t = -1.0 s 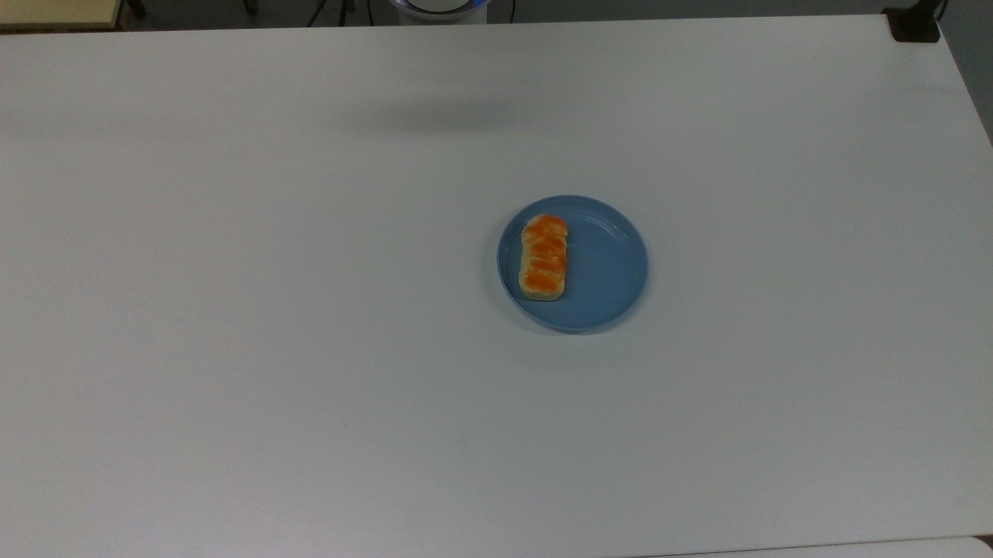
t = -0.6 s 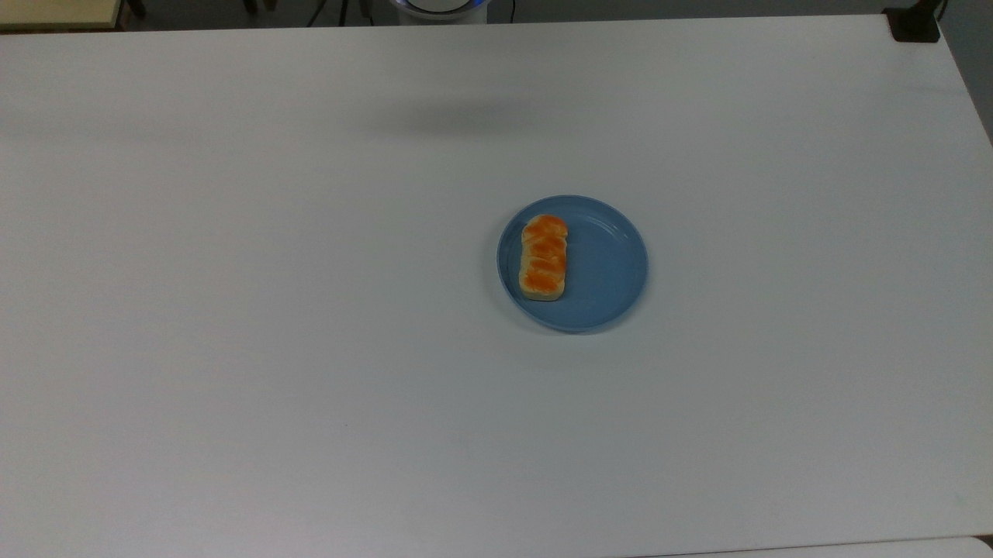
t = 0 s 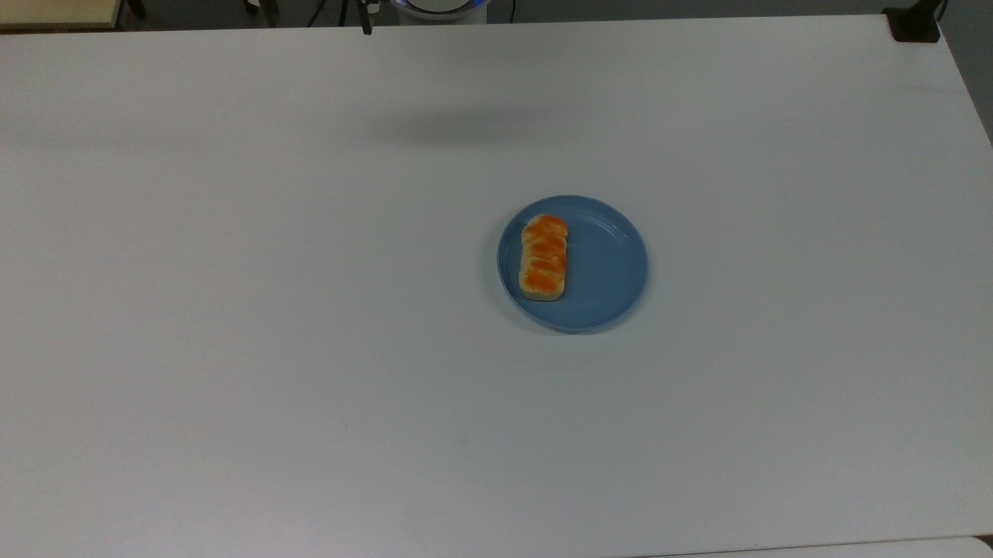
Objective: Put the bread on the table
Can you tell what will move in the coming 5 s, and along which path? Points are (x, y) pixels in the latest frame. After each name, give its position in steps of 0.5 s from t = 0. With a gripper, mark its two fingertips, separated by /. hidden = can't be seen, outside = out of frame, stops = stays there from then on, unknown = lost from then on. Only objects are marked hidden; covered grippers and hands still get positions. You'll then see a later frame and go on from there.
golden bread roll: (543, 257) (543, 257) (543, 257) (543, 257) (543, 257) (543, 257) (547, 258) (557, 258) (526, 250) (404, 240) (261, 232)
gripper: (280, 24)/(365, 30) (279, 23)/(364, 29) (278, 21)/(366, 23) (407, 120)/(487, 118) (482, 213)/(554, 219) (512, 236)/(579, 243) (518, 245)/(579, 254) (549, 254)/(575, 258) (534, 244)/(545, 245) (400, 238)/(412, 238) (247, 227)/(260, 227)

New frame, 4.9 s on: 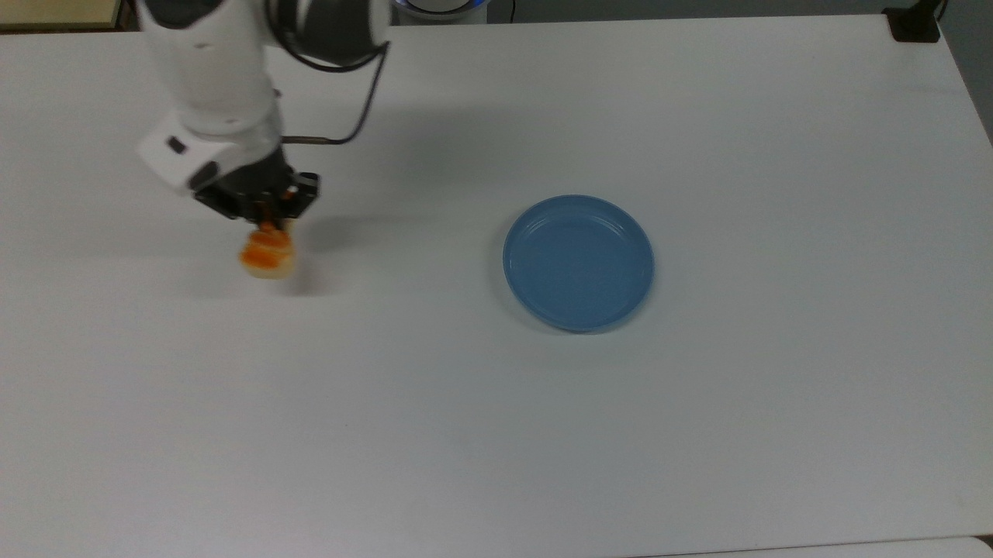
golden bread roll: (271, 234) (189, 218) (152, 206) stops
gripper: (264, 229)/(277, 229) (185, 215)/(198, 213) (139, 203)/(160, 201) (103, 189)/(174, 185) (160, 52)/(238, 70) (274, 2)/(356, 27) (306, 13)/(395, 21) (285, 21)/(375, 27) stops

